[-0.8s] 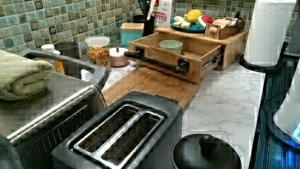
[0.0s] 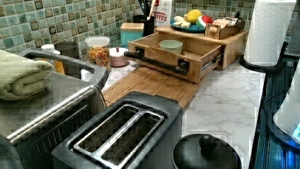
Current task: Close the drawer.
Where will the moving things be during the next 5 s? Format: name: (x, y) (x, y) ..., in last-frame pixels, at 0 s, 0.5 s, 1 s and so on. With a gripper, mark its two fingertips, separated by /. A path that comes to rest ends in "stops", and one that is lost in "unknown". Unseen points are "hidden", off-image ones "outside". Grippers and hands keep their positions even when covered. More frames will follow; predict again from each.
wooden drawer with black handle: (176, 55) (176, 55) (176, 55) (176, 55) (176, 55) (176, 55) (177, 54) (179, 53) (181, 52) (187, 48) (196, 43)
light green bowl: (171, 48) (171, 48) (171, 48) (171, 48) (171, 48) (171, 48) (172, 47) (174, 46) (176, 45) (180, 42) hidden
black robot gripper: outside outside (132, 34)/(135, 34) (129, 46)/(132, 46) (131, 56)/(134, 56) (138, 67)/(141, 68) (144, 69)/(146, 69) (148, 68)/(151, 68) (152, 67)/(155, 67) (161, 62)/(164, 63) (173, 57)/(176, 57)

